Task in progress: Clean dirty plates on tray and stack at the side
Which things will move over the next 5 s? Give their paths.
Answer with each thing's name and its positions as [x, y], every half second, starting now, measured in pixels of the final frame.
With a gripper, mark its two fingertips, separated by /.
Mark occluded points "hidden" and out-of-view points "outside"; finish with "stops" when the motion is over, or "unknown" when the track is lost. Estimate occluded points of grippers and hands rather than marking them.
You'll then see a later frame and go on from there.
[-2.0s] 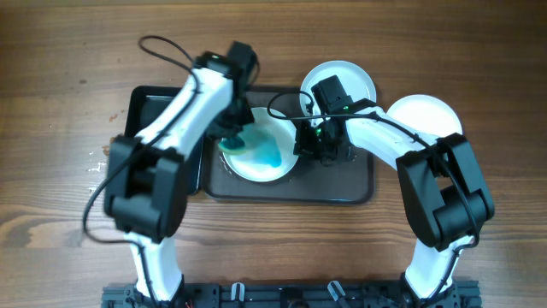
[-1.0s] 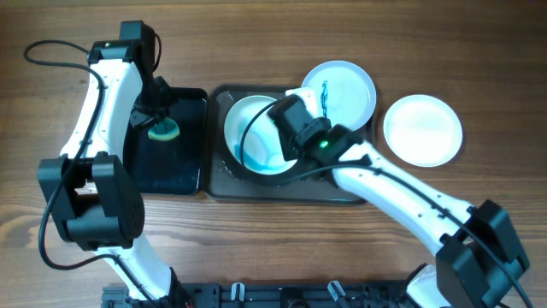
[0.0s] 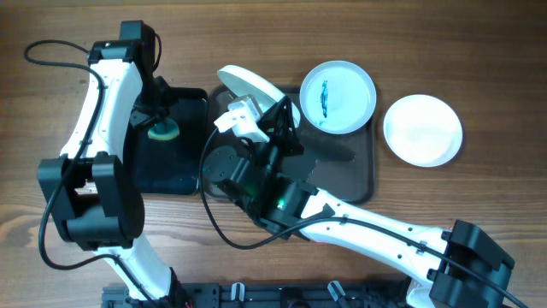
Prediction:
white plate: [259, 99] [248, 137] [311, 91] [392, 110] [423, 125] [423, 130] stops
white plate: [338, 97] [338, 97] [338, 97] [338, 97] [338, 97] [338, 97] [338, 97] [338, 97] [337, 97] [336, 98] [324, 107]
robot's right gripper: [287, 99]/[287, 98] [281, 127]/[282, 127] [356, 101]/[356, 101] [450, 124]/[450, 124] [449, 141]/[454, 146] [424, 119]/[437, 129] [364, 87]/[382, 89] [366, 89]/[380, 89] [367, 89]/[376, 89] [370, 92]/[373, 92] [357, 108]/[357, 108]

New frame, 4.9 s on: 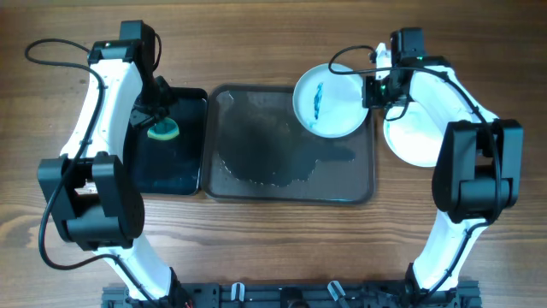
green and yellow sponge: [163, 129] [163, 129] [169, 126] [241, 127] [248, 140] [259, 152] [260, 149] [252, 153] [257, 142] [256, 146] [266, 150]
white plate: [331, 100] [295, 133] [271, 143] [266, 142] [266, 142] [266, 142] [264, 136] stops
robot's left gripper: [159, 120]/[159, 120] [159, 120]/[159, 120] [168, 116]/[168, 115] [236, 115]/[237, 115] [256, 138]/[256, 138] [262, 145]/[262, 145] [268, 140]/[268, 140] [240, 140]/[240, 140] [272, 133]/[272, 133] [237, 136]/[237, 136] [271, 140]/[271, 140]
robot's right gripper: [366, 101]/[366, 101] [331, 132]/[332, 132] [309, 139]/[309, 139] [303, 140]/[303, 140] stops

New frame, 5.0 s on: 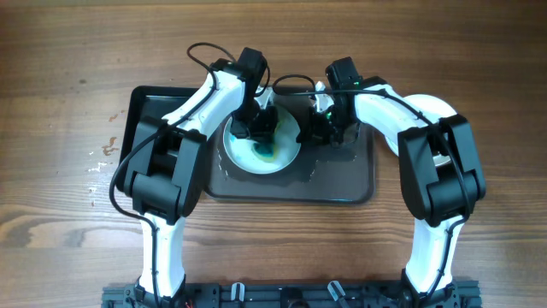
green and yellow sponge: [266, 150] [248, 143] [256, 149] [266, 148] [255, 148] [234, 149] [208, 129] stops
white plate: [262, 139] [262, 137] [263, 139] [264, 135] [263, 135] [263, 139] [273, 133] [303, 124] [311, 120] [311, 108] [317, 96]
robot's left gripper: [271, 140]/[271, 140] [246, 125]/[246, 125] [250, 145]/[250, 145] [274, 134]/[274, 134] [233, 137]/[233, 137] [239, 139]/[239, 139] [205, 120]/[205, 120] stops
robot's right gripper: [299, 141]/[299, 141] [299, 139]/[299, 139] [299, 140]/[300, 140] [301, 139]/[301, 139] [299, 139]/[299, 139] [299, 140]/[299, 141] [307, 142]/[308, 142] [344, 122]/[344, 122] [347, 117]/[347, 117] [340, 108]/[340, 108] [342, 98]/[342, 98]

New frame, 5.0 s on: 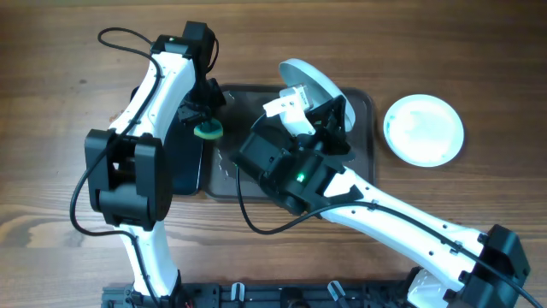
green and yellow sponge: [208, 129] [208, 129] [208, 129] [208, 129] [200, 131] [171, 141] [170, 157] [170, 149] stops
white plate: [317, 96] [297, 109] [326, 115] [426, 112] [426, 129] stops
robot's left gripper: [206, 119]/[206, 119] [206, 119]/[206, 119] [206, 119]/[206, 119] [206, 119]/[206, 119] [207, 119]/[207, 119] [166, 130]/[166, 130] [152, 157]/[191, 152] [136, 121]/[181, 113] stops
robot's right gripper: [342, 98]/[342, 98] [308, 126]/[309, 125] [365, 105]/[365, 105] [464, 141]/[464, 141] [457, 144]/[465, 153] [399, 120]/[423, 131] [394, 119]/[424, 131] [402, 102]/[443, 108] [414, 103]/[451, 120] [407, 85]/[453, 90] [380, 152]/[426, 141]

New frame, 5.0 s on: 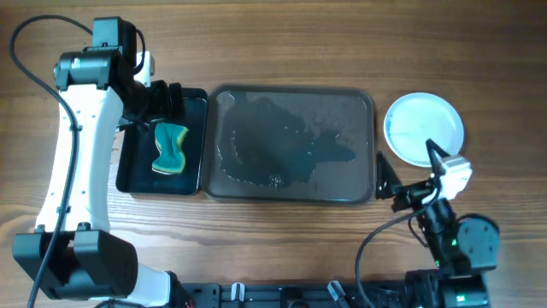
robot's left gripper: [137, 121]/[182, 112] [137, 121]/[182, 112] [137, 121]/[182, 112] [136, 107]/[181, 99] [116, 84]/[171, 85] [132, 145]/[183, 148] [136, 157]/[185, 159] [143, 163]/[190, 165] stops
robot's right gripper: [380, 152]/[426, 141] [385, 159]/[426, 155] stops

